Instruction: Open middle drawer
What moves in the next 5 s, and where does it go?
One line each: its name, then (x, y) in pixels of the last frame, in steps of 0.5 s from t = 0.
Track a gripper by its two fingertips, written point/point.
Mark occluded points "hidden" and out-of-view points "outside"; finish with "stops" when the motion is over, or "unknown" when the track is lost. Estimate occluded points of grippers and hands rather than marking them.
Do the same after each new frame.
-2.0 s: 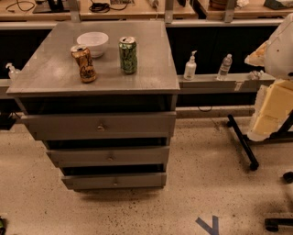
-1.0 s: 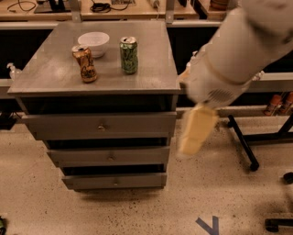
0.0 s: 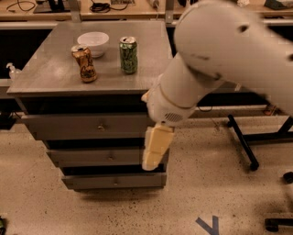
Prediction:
robot gripper: (142, 98)/(148, 168) (125, 116)/(128, 178) (108, 133)/(108, 187) (112, 132)/(113, 186) (125, 127)/(124, 178) (123, 132)/(123, 183) (123, 133)/(122, 184) (128, 144)/(130, 192) (133, 156)/(139, 200) (136, 150)/(139, 192) (140, 144)/(140, 183)

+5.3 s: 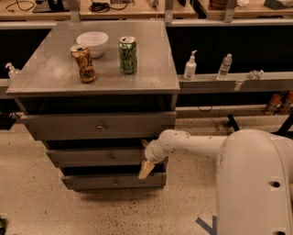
gray drawer with metal knob: (110, 147) (110, 148) (110, 148) (110, 149) (110, 149) (110, 149) (110, 149) (110, 149) (110, 150) (109, 152) (109, 155)
robot gripper: (142, 140)/(141, 178) (142, 143)/(140, 176) (142, 145)/(140, 174) (142, 145)/(140, 173) (142, 145)/(140, 173) (143, 144)/(142, 179) (143, 142)/(142, 180) (141, 141)/(141, 178) (139, 145)/(138, 173) (137, 150)/(137, 174) (137, 154)/(138, 187)

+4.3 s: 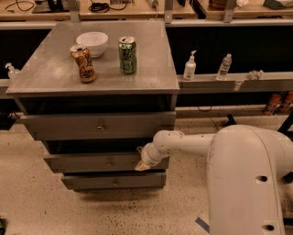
gray drawer with metal knob: (109, 151) (109, 154) (109, 157) (109, 159) (109, 159) (109, 160) (109, 160) (109, 162) (108, 168) (108, 170) (108, 171)
robot gripper: (137, 148)/(136, 169) (137, 153)/(138, 183) (137, 158)/(140, 196) (135, 161)/(140, 204) (133, 161)/(138, 200) (130, 161)/(137, 197) (128, 163)/(135, 196) (127, 168)/(134, 199) (127, 179)/(133, 203) (128, 182)/(133, 215) (128, 184)/(133, 217)

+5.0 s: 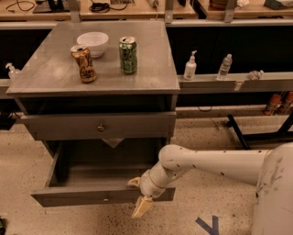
robot gripper: (128, 184)/(133, 217) (128, 184)/(137, 223) (127, 184)/(137, 222) (127, 184)/(136, 218) (127, 183)/(136, 219) (128, 183)/(136, 218) (129, 184)/(132, 211) (129, 187)/(131, 205) (129, 188)/(131, 204) (129, 188)/(132, 207) (129, 188)/(137, 224)

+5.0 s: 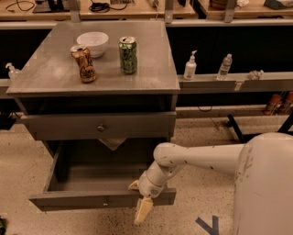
robot gripper: (129, 188)/(137, 224) (130, 179)/(141, 220) (131, 179)/(141, 219) (132, 184)/(139, 219) (132, 187)/(138, 220) (132, 189)/(138, 222) (132, 189)/(138, 223) (133, 189)/(145, 230) (131, 186)/(146, 229) (125, 180)/(142, 225) (129, 174)/(148, 220)

